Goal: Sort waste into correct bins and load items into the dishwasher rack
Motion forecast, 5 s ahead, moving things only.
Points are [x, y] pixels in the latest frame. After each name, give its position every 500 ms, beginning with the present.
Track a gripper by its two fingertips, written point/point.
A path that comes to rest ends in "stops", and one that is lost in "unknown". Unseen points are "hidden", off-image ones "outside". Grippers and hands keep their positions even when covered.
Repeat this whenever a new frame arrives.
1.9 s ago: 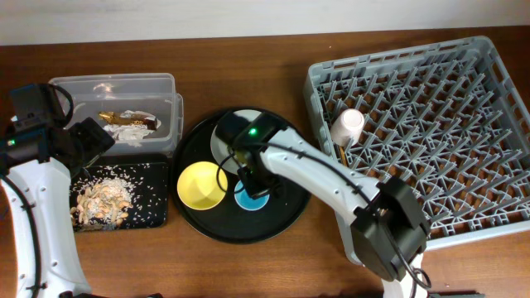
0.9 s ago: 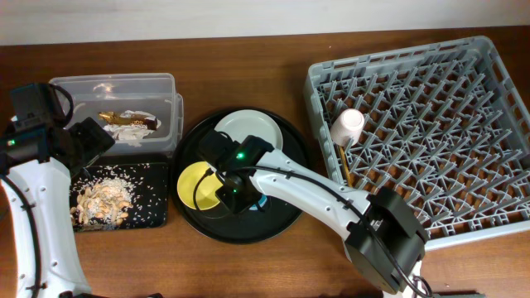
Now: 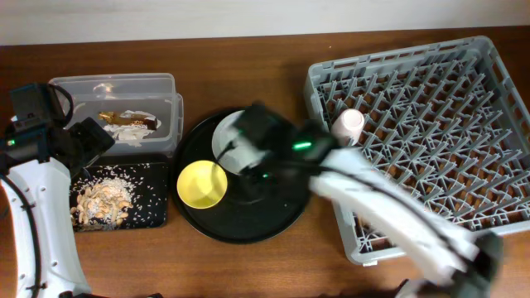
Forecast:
light blue cup: hidden hidden [353, 160] [355, 170] [359, 186] [342, 187] stops
pale grey plate: [248, 142] [248, 142] [248, 142] [248, 142] [248, 142] [244, 142] [243, 142] [279, 122] [423, 43] hidden [347, 91]
grey dishwasher rack: [422, 147] [422, 147] [422, 147] [422, 147] [422, 147] [414, 151] stops
pale pink cup: [348, 127] [348, 127] [348, 127] [348, 127] [348, 127] [337, 125] hidden [334, 124] [334, 124] hidden [334, 124]
robot's right gripper: [254, 185]/[255, 185] [351, 175]/[351, 175] [388, 157]/[390, 158] [349, 172]/[354, 171] [334, 164]/[345, 161] [317, 162]/[318, 162] [260, 129]/[285, 124] [273, 132]/[274, 132] [415, 55]/[415, 55] [329, 70]/[375, 55] [187, 229]/[195, 214]

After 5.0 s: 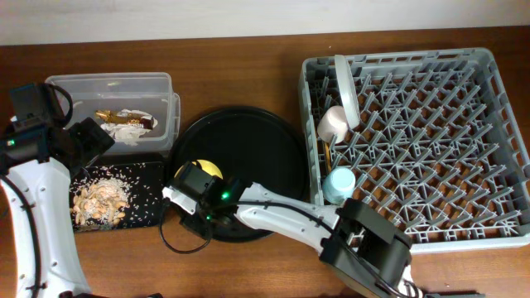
yellow bowl: [198, 183] [256, 166] [315, 149] [349, 144] [377, 143] [384, 143] [376, 143] [385, 146] [391, 145] [386, 143] [384, 149]
robot's right gripper: [187, 229]/[195, 214] [188, 217]/[196, 203] [237, 186]/[237, 185] [388, 126]/[388, 126] [391, 131]/[391, 131] [405, 131]/[405, 131] [391, 134]/[391, 134] [448, 121]/[446, 128] [403, 148]/[406, 149] [384, 170]/[390, 171] [371, 149]/[408, 152]

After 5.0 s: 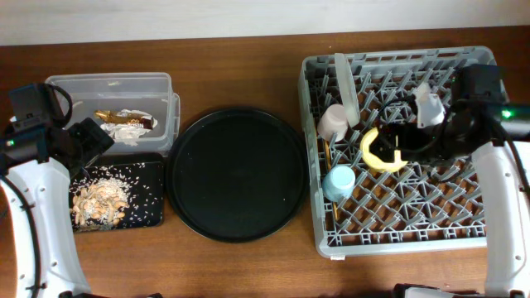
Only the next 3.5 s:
robot's left gripper: [56, 173]/[94, 140] [55, 173]/[94, 139] [55, 173]/[94, 140] [56, 173]/[94, 140] [56, 173]/[94, 140] [89, 225]/[135, 197] [121, 196]/[163, 185] [131, 190]/[179, 190]
robot's right gripper: [371, 149]/[408, 152] [370, 149]/[408, 151] [395, 188]/[455, 166] [351, 189]/[392, 175] stops

